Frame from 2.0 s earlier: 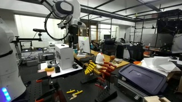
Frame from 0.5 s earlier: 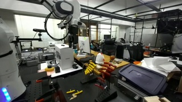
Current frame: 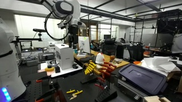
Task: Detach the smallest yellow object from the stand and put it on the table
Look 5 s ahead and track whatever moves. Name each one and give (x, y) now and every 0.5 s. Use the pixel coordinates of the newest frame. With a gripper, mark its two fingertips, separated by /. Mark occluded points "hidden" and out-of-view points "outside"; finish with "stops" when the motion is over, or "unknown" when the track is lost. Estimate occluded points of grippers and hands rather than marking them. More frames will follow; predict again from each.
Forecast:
gripper: (75, 49)/(71, 48) (75, 50)/(71, 48) (77, 57)/(73, 55) (84, 65)/(80, 63) (88, 67)/(83, 64) (88, 71)/(83, 68) (88, 74)/(82, 71) (88, 73)/(81, 71) (88, 73)/(81, 71) (88, 74)/(81, 71) (88, 75)/(81, 72)

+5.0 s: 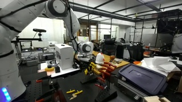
gripper: (88, 75)/(81, 72) (88, 75)/(82, 73) (88, 75)/(82, 73) (88, 75)/(81, 73) (89, 75)/(82, 73) (89, 75)/(82, 73) (88, 76)/(83, 74) (87, 76)/(85, 76) stops

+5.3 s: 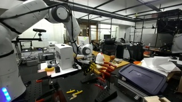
gripper: (86, 76)/(85, 75) (86, 76)/(85, 75) (87, 74)/(86, 74) (87, 74)/(85, 74) (89, 74)/(84, 73) (89, 74)/(83, 72) (87, 74)/(81, 72) (86, 73)/(79, 71) (87, 71)/(80, 70) stops

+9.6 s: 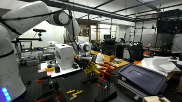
gripper: (86, 72)/(81, 71) (86, 72)/(85, 71) (85, 71)/(85, 71) (85, 71)/(84, 71) (85, 71)/(84, 71) (84, 70)/(84, 70) (85, 67)/(85, 67) (86, 70)/(83, 70) (86, 71)/(80, 69) stops

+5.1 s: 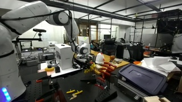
gripper: (86, 71)/(81, 69) (86, 71)/(81, 69) (82, 70)/(77, 68) (83, 70)/(78, 68) (84, 70)/(80, 68) (85, 70)/(81, 68) (86, 71)/(81, 69) (86, 71)/(82, 69) (86, 71)/(81, 69) (84, 71)/(79, 69) (84, 71)/(79, 69)

